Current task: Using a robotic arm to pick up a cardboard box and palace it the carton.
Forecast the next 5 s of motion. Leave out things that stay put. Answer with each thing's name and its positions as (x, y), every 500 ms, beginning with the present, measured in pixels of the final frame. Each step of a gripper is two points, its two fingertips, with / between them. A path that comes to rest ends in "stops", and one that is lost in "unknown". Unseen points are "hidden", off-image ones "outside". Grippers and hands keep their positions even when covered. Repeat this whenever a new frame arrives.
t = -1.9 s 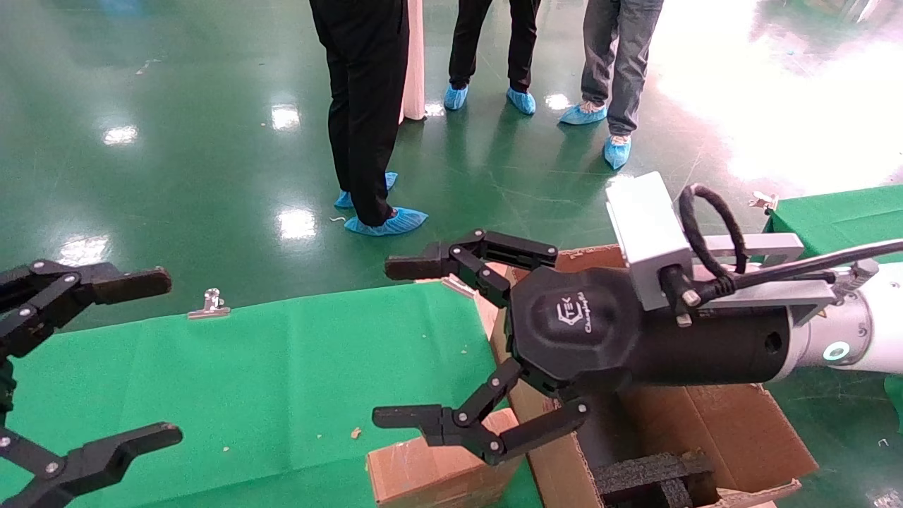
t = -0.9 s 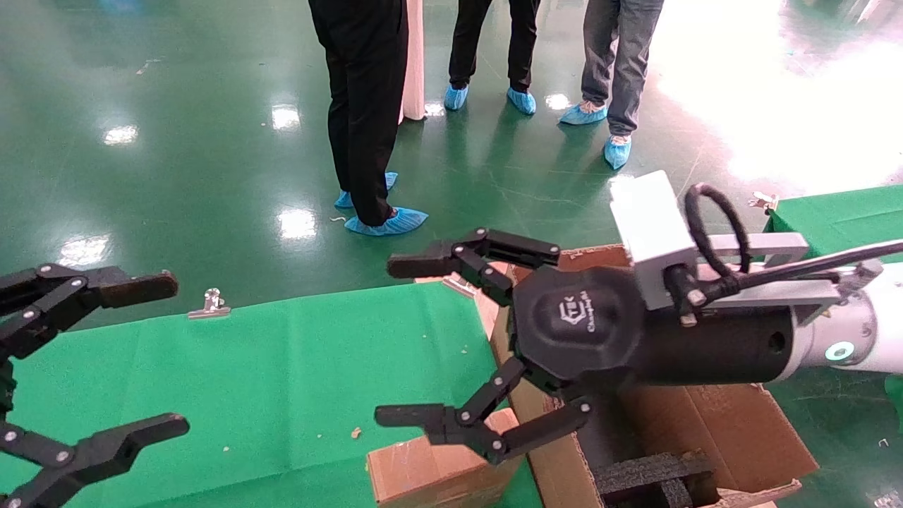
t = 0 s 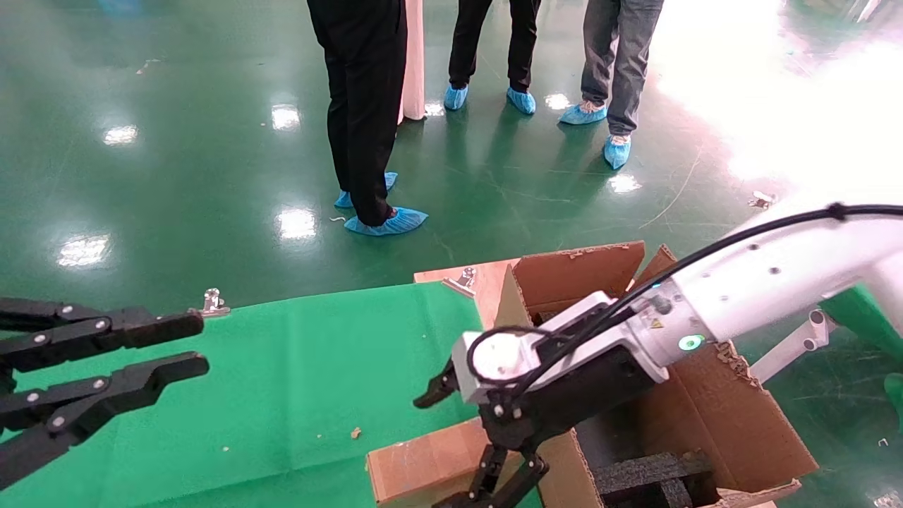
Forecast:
small brown cardboard box: (443, 470) (443, 470) (443, 470) (443, 470) (444, 474) (444, 464) (442, 370) (500, 299) (586, 272) (644, 294) (702, 350)
robot's left gripper: (130, 377)/(124, 329) (132, 358)/(130, 345) (132, 355)/(131, 348) (132, 361)/(130, 342) (126, 388)/(119, 320) (110, 421)/(99, 301) (101, 433)/(90, 295) stops
robot's right gripper: (433, 484)/(417, 401) (455, 492)/(430, 419) (473, 487)/(440, 423) (474, 485)/(440, 423) (468, 483)/(440, 431) (458, 467)/(444, 439) (465, 346)/(459, 331) (533, 279)/(528, 264) (618, 263)/(615, 249) (662, 268)/(658, 254) (737, 323)/(734, 310)

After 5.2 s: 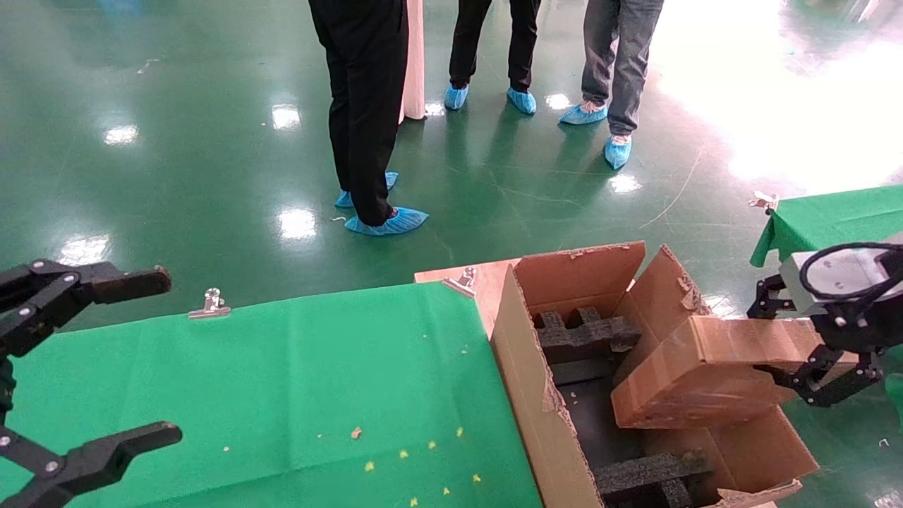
small brown cardboard box: (725, 373) (684, 353) (716, 371) (712, 365) (705, 361) (692, 367) (681, 374) (674, 380) (670, 386) (668, 390) (662, 395)
robot's right gripper: (749, 343)/(744, 331) (729, 347)/(728, 337) (720, 348)/(725, 342) (719, 343)/(726, 340) (711, 340)/(719, 338) (696, 347)/(703, 345) (682, 356)/(689, 354) (671, 370)/(678, 368) (666, 379)/(673, 377) (663, 382)/(670, 379) (661, 380)/(678, 373)

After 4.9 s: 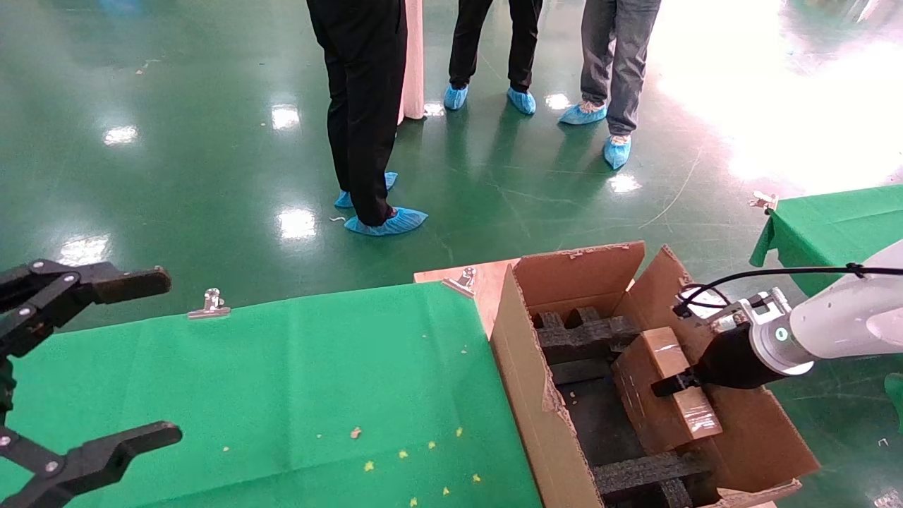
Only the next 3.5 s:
small brown cardboard box: (666, 391) (652, 407) (645, 415) stops
robot's right gripper: (662, 381)/(675, 376) (655, 361)/(684, 349) (616, 280)/(649, 253) (548, 258)/(574, 211) (510, 271)/(533, 221) (427, 303)/(446, 243) (370, 337)/(385, 258) (370, 369)/(379, 267)

